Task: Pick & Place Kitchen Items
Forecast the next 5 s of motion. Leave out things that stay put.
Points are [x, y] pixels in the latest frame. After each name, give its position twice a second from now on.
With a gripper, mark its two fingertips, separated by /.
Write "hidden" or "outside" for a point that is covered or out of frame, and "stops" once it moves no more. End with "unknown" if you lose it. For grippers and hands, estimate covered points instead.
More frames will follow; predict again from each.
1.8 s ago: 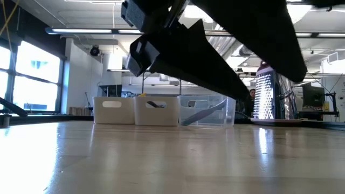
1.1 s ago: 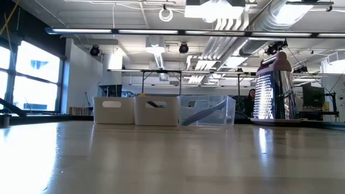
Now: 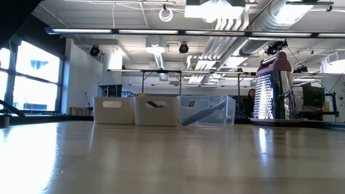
red-handled utensil: hidden hidden hidden hidden hidden hidden [132, 35] [107, 77] [107, 85] [106, 94] [106, 100]
robot's left gripper: outside outside outside outside outside outside [119, 27]/[119, 27] [96, 61]/[96, 61] [102, 69]/[102, 69] [102, 76]/[102, 76] [106, 79]/[105, 79]

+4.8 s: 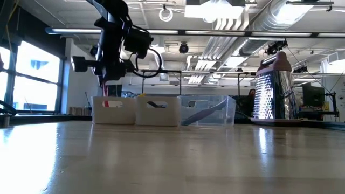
red-handled utensil: [105, 99] [107, 101] [108, 103] [110, 106] stops
robot's left gripper: [103, 76]/[102, 76] [111, 83]/[111, 83] [116, 83]/[107, 85] [132, 53]/[123, 60] [126, 30]/[126, 30] [116, 23]/[116, 23] [95, 28]/[95, 28] [91, 41]/[91, 41] [92, 47]/[92, 47] [95, 56]/[95, 56] [92, 51]/[92, 51]
robot's right gripper: outside outside outside outside outside outside outside [294, 33]/[294, 33] [281, 48]/[281, 48] [280, 51]/[280, 51] [280, 51]/[280, 51]

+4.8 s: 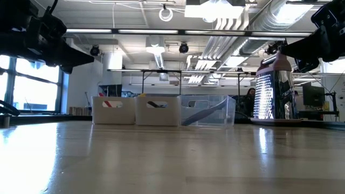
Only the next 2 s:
robot's left gripper: [94, 53]/[94, 53] [92, 51]/[92, 51] [92, 51]/[92, 51] [91, 43]/[91, 43] [91, 44]/[91, 44]

